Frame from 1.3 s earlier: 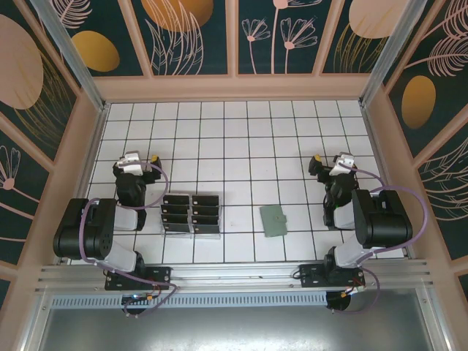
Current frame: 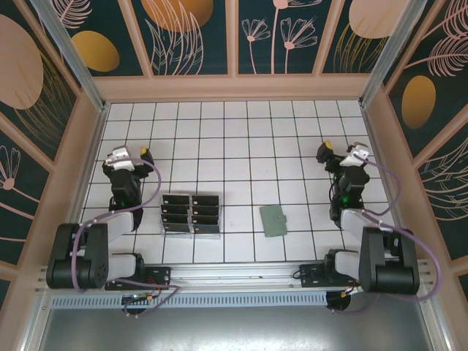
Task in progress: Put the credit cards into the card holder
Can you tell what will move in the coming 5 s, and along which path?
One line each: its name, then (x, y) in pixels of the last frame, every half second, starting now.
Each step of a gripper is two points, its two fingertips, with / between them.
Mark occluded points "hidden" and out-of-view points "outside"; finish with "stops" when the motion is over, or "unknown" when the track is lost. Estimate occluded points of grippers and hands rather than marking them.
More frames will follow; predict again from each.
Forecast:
clear tiered rack of black cards: (191, 214) (191, 214) (191, 214) (191, 214) (191, 214) (194, 211) (201, 205) (205, 200) (208, 195) stops
robot's left gripper: (114, 156)/(141, 149) (118, 148)/(141, 136) (137, 173)/(157, 160) (149, 194)/(166, 181) (155, 200)/(170, 186) (164, 199)/(179, 186) (170, 195)/(184, 182) (178, 184)/(194, 172) (169, 174)/(188, 162) (169, 182)/(186, 171) (172, 186)/(189, 175)
robot's right gripper: (329, 142)/(353, 150) (301, 139)/(315, 143) (231, 205)/(247, 202) (212, 225)/(231, 220) (213, 220)/(231, 216) (215, 211)/(231, 210) (225, 195)/(238, 196) (230, 189)/(243, 190) (230, 184)/(244, 185) (231, 205)/(245, 205) (228, 221)/(242, 220)

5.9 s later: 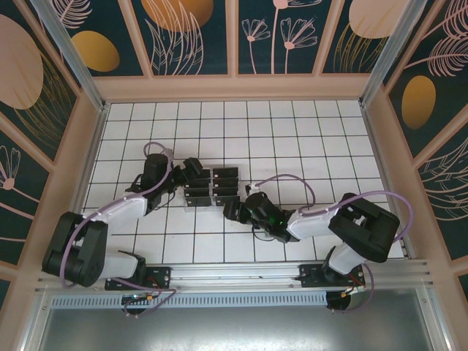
clear tiered rack of black cards: (212, 189) (221, 177) stops
green card holder wallet: (273, 220) (273, 220) (273, 220) (273, 220) (273, 221) (272, 221) (247, 221) (240, 222) stops
robot's left gripper: (184, 176)/(200, 165) (194, 162)/(210, 150) (190, 160)/(208, 150) (178, 154)/(198, 144) (171, 161)/(191, 152) (178, 177)/(197, 169) (178, 182)/(197, 173) (173, 184)/(192, 174) stops
robot's right gripper: (226, 207)/(239, 209) (233, 190)/(245, 194) (231, 191)/(243, 194) (243, 196)/(257, 199) (273, 211)/(289, 215) (269, 215)/(285, 220) (247, 217)/(262, 220) (236, 212)/(251, 211) (236, 217)/(250, 215) stops

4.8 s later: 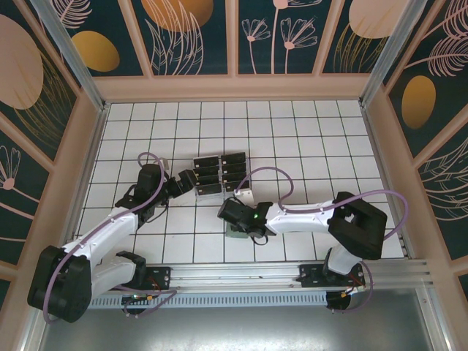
green card holder wallet: (237, 222) (238, 223) (241, 224) (237, 222) (230, 219) (225, 216) (220, 212) (216, 214) stops
robot's left gripper: (174, 186)/(193, 176) (174, 186)/(193, 177) (175, 181)/(195, 172) (174, 189)/(193, 182) (188, 204)/(207, 198) (197, 204)/(214, 197) (209, 202)/(220, 196) (213, 197)/(213, 197) stops
robot's right gripper: (236, 218)/(248, 216) (238, 219)/(248, 217) (244, 220)/(247, 220) (238, 219)/(238, 219) (233, 215)/(233, 215) (227, 210)/(227, 210) (224, 207)/(224, 207) (236, 208)/(236, 208) (228, 209)/(237, 209) (215, 209)/(226, 208) (218, 211)/(222, 210)

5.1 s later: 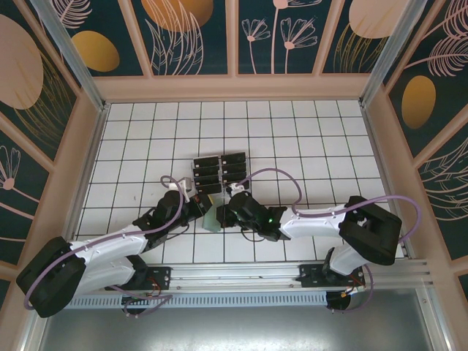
green card holder wallet: (214, 215) (214, 215) (217, 220) (220, 224) (224, 226) (225, 228) (227, 229) (227, 229) (231, 230) stops
robot's left gripper: (210, 198)/(211, 198) (210, 198)/(211, 198) (209, 204)/(210, 204) (202, 211)/(214, 207) (209, 203)/(225, 201) (217, 209)/(237, 211) (221, 209)/(241, 214) (217, 209)/(236, 215) (212, 203)/(232, 209) (215, 205)/(236, 210) (223, 213)/(244, 221)
robot's right gripper: (219, 211)/(220, 211) (232, 215)/(232, 215) (239, 215)/(239, 215) (245, 219)/(245, 219) (245, 219)/(245, 219) (252, 225)/(252, 225) (253, 226)/(253, 226) (254, 226)/(254, 226) (257, 223)/(257, 223) stops

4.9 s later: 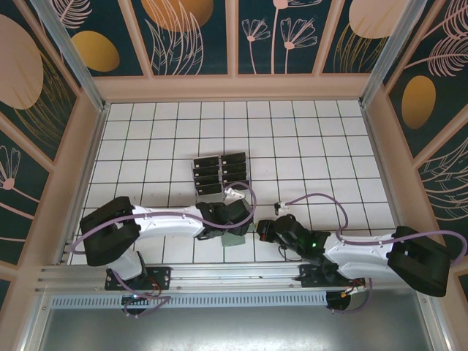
robot's left gripper: (223, 212)/(244, 220) (222, 214)/(242, 222) (221, 214)/(239, 221) (214, 212)/(232, 219) (201, 215)/(221, 221) (192, 216)/(214, 221) (189, 214)/(213, 218) (184, 215)/(209, 217) (189, 218)/(208, 219) (198, 217)/(220, 218) (201, 217)/(216, 218)

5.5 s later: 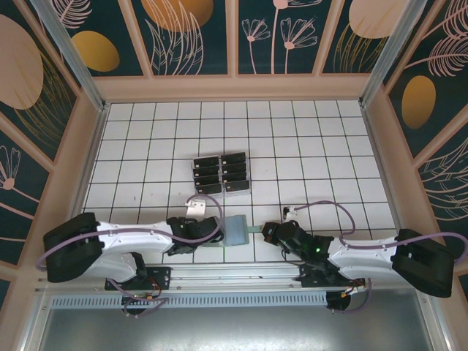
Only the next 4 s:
robot's left gripper: (189, 221)/(206, 223) (192, 220)/(209, 222) (193, 219)/(210, 222) (193, 220)/(210, 222) (193, 220)/(210, 222) (193, 220)/(210, 222) (194, 219)/(211, 222) (182, 212)/(201, 210) (176, 213)/(196, 209)
robot's right gripper: (264, 226)/(264, 226) (257, 217)/(262, 219) (243, 222)/(247, 222) (241, 225)/(243, 225) (239, 226)/(245, 227) (235, 226)/(242, 227) (228, 227)/(234, 227) (218, 221)/(224, 222) (206, 224)/(213, 224)

